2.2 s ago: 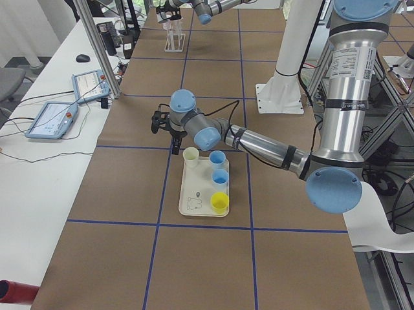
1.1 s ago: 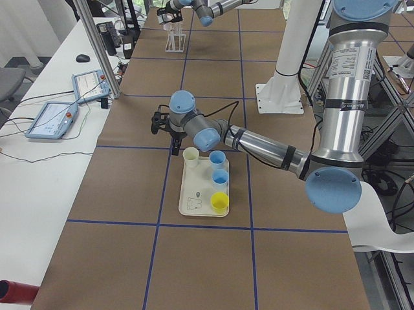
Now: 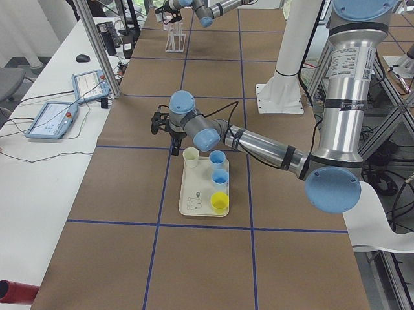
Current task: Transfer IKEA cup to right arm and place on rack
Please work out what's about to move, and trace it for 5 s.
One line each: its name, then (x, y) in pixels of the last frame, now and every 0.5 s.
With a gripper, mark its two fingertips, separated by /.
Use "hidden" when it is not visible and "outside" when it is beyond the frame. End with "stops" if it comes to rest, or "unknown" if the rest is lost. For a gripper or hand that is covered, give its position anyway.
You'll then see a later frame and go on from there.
robot's right gripper: (164, 13)/(158, 15) (165, 14)/(158, 17) (166, 16)/(159, 18) (166, 16)/(160, 19) (167, 15)/(160, 18) (166, 14)/(160, 17) (166, 13)/(160, 16) (166, 13)/(160, 16) (165, 11)/(159, 13) (165, 5)/(159, 7) (176, 1)/(170, 2)

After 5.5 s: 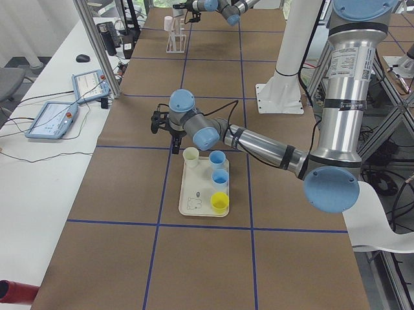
robot's left gripper: (175, 151)/(178, 134) (175, 151)/(178, 134) (175, 152)/(178, 134) (175, 151)/(178, 134) (175, 152)/(178, 134) (175, 152)/(178, 134) (175, 152)/(178, 134) (174, 158)/(177, 141) (179, 157)/(183, 141) (184, 162)/(187, 146) (187, 164)/(190, 150)
robot's right gripper: (181, 7)/(175, 8) (182, 11)/(176, 13) (183, 14)/(177, 16) (183, 16)/(177, 18) (183, 16)/(175, 19) (182, 16)/(174, 18) (181, 15)/(172, 13) (187, 30)/(178, 20) (191, 43)/(184, 34) (200, 51)/(193, 44) (200, 51)/(193, 44)

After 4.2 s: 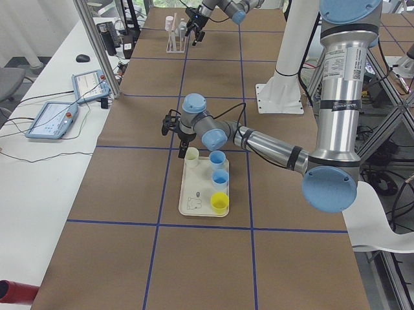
robot's left gripper: (181, 157)/(185, 142) (184, 163)/(188, 148) (188, 164)/(191, 151) (190, 165)/(192, 158) (191, 162)/(191, 161) (189, 151)/(189, 151) (186, 116)/(186, 115) (191, 81)/(191, 81) (196, 63)/(195, 63) (201, 61)/(201, 61) (203, 62)/(203, 62)
robot's right gripper: (195, 48)/(189, 39) (200, 51)/(193, 44) (200, 51)/(193, 44) (200, 52)/(193, 44) (200, 52)/(193, 45) (200, 54)/(192, 46) (196, 63)/(186, 56) (200, 67)/(188, 60) (211, 69)/(197, 62) stops

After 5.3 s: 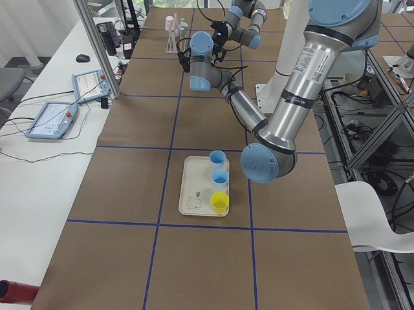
cream cup: hidden hidden hidden hidden hidden hidden hidden hidden hidden (174, 32) (166, 21)
robot's left gripper: (204, 62)/(204, 62) (207, 62)/(207, 62) (207, 63)/(206, 62) (207, 63)/(206, 62) (206, 64)/(206, 63) (206, 62)/(206, 62) (206, 62)/(205, 60) (203, 73)/(198, 56) (189, 95)/(185, 77) (175, 131)/(176, 113) (165, 161)/(171, 142)
robot's right gripper: (212, 67)/(198, 59) (212, 67)/(198, 58) (212, 66)/(198, 58) (212, 66)/(198, 57) (212, 65)/(198, 57) (211, 65)/(198, 57) (209, 64)/(199, 58) (204, 63)/(194, 57) (193, 53)/(185, 46) (181, 40)/(173, 32) (171, 23)/(162, 17)

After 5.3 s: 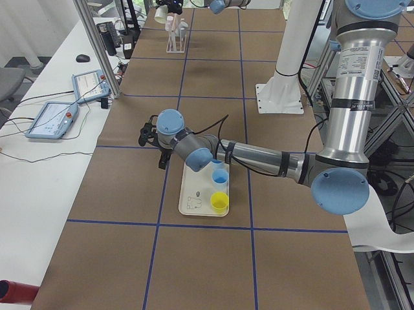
cream cup: (161, 14) (159, 9) (161, 12) (162, 14) (163, 15) (163, 16) (163, 16) (163, 17) (164, 19) (165, 21) (166, 23)
robot's right gripper: (165, 12)/(157, 8) (162, 8)/(154, 7) (163, 10)/(156, 10) (166, 11)/(159, 12) (167, 14)/(160, 15) (168, 16)/(161, 17) (166, 14)/(160, 15) (166, 12)/(159, 14) (167, 14)/(160, 16) (167, 17)/(161, 19) (168, 18)/(161, 20)

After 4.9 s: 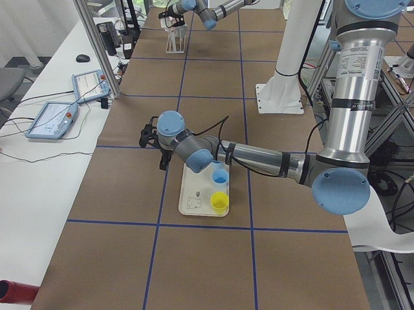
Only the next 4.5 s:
robot's left gripper: (165, 166)/(172, 147) (165, 166)/(172, 147) (165, 166)/(172, 147) (161, 167)/(168, 149) (167, 171)/(174, 153) (190, 182)/(195, 164) (213, 208)/(218, 189) (216, 218)/(221, 199) (214, 218)/(219, 200) (214, 213)/(217, 202)
robot's right gripper: (168, 18)/(161, 20) (169, 18)/(160, 20) (166, 16)/(156, 17) (169, 21)/(158, 15) (178, 28)/(168, 18) (190, 43)/(181, 36) (196, 50)/(188, 42) stops

